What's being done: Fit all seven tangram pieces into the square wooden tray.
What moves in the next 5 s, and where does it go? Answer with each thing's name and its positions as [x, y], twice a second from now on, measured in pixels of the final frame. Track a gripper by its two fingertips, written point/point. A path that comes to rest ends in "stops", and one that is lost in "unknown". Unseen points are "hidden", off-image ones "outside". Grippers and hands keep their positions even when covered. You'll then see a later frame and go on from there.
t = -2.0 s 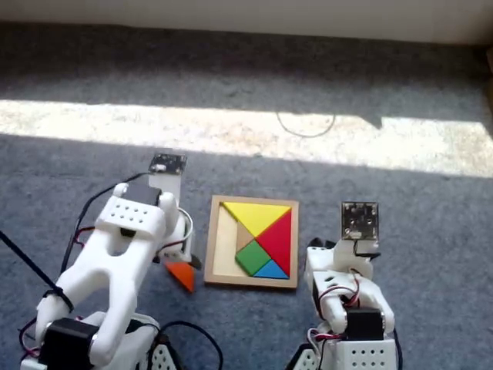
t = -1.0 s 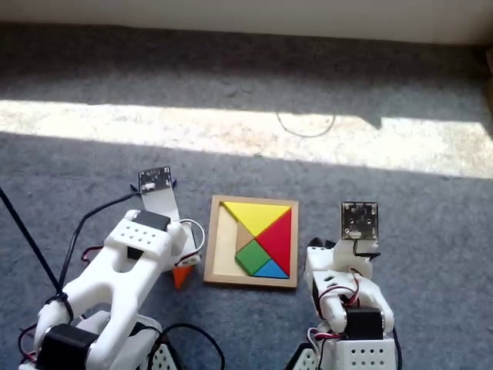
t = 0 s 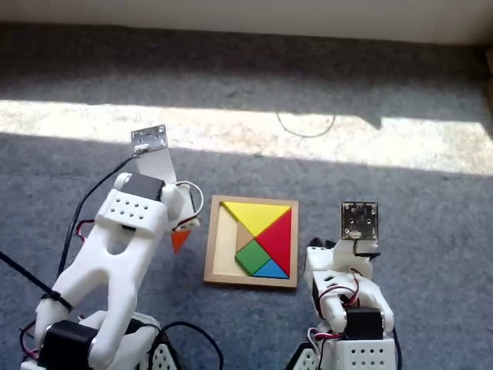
orange parallelogram piece: [180, 227] [145, 224] [160, 234] [153, 230] [147, 226] [162, 217] [216, 221] [221, 228] [225, 237] stops
left gripper: [169, 224]/[191, 220] [140, 214]/[156, 226] [143, 217]/[159, 229] [142, 218]/[155, 226] [141, 219]/[152, 223] [159, 212]/[169, 215] [213, 217]/[223, 221] [218, 221]/[228, 225] [216, 220]/[228, 223] [212, 221]/[223, 224] [213, 230]/[224, 234]

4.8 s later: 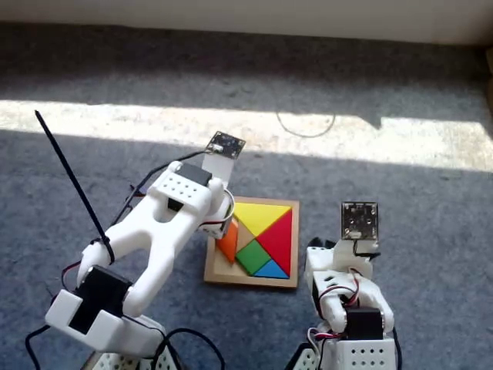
purple triangle piece: [154, 190] [154, 190] [154, 190] [154, 190] [154, 190] [154, 190] [154, 191] [156, 193] [163, 197] stops
left gripper: [211, 231]/[222, 235] [216, 228]/[227, 232] [221, 225]/[231, 228] [208, 216]/[222, 215] [168, 199]/[192, 189] [138, 190]/[167, 171] [142, 210]/[166, 183] [145, 205]/[169, 185] [148, 199]/[181, 198] [144, 201]/[180, 197] [148, 214]/[182, 200]

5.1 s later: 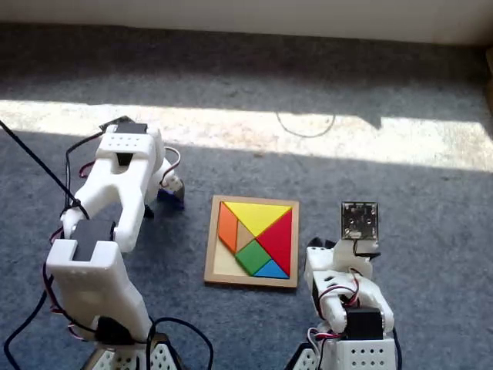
purple triangle piece: [164, 198] [162, 199] [160, 199] [154, 201] [148, 203] [148, 203] [150, 203] [161, 204] [189, 231] [202, 241] [210, 246]
left gripper: [149, 217]/[183, 200] [148, 216]/[182, 200] [146, 215]/[180, 200] [139, 214]/[174, 200] [131, 212]/[166, 201] [132, 213]/[167, 202] [136, 212]/[167, 204] [146, 211]/[176, 207] [170, 236]/[204, 233] [181, 240]/[212, 235] [188, 235]/[213, 228]

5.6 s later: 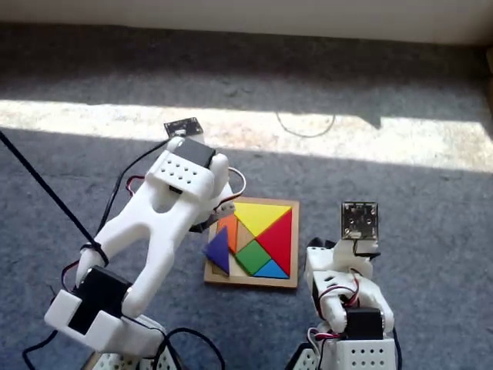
purple triangle piece: [220, 251] [222, 256] [233, 263] stops
left gripper: [196, 230]/[215, 220] [196, 255]/[213, 247] [215, 257]/[229, 253] [221, 242]/[236, 239] [228, 246]/[241, 243] [225, 247]/[239, 244] [221, 250]/[236, 247] [184, 230]/[200, 225] [155, 218]/[170, 212] [154, 231]/[167, 229] [154, 244]/[165, 246]

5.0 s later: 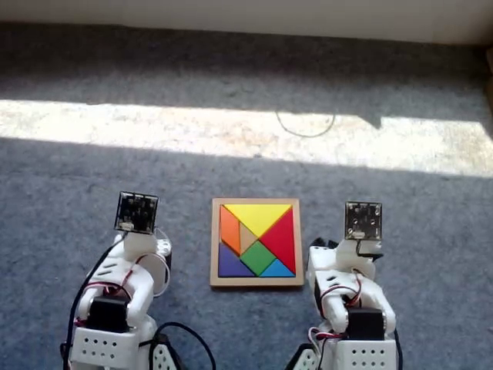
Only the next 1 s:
left gripper: [154, 244]/[165, 246] [154, 259]/[165, 261] [154, 265]/[165, 267]
right gripper: [330, 241]/[320, 238] [329, 257]/[319, 254] [329, 263]/[318, 261]

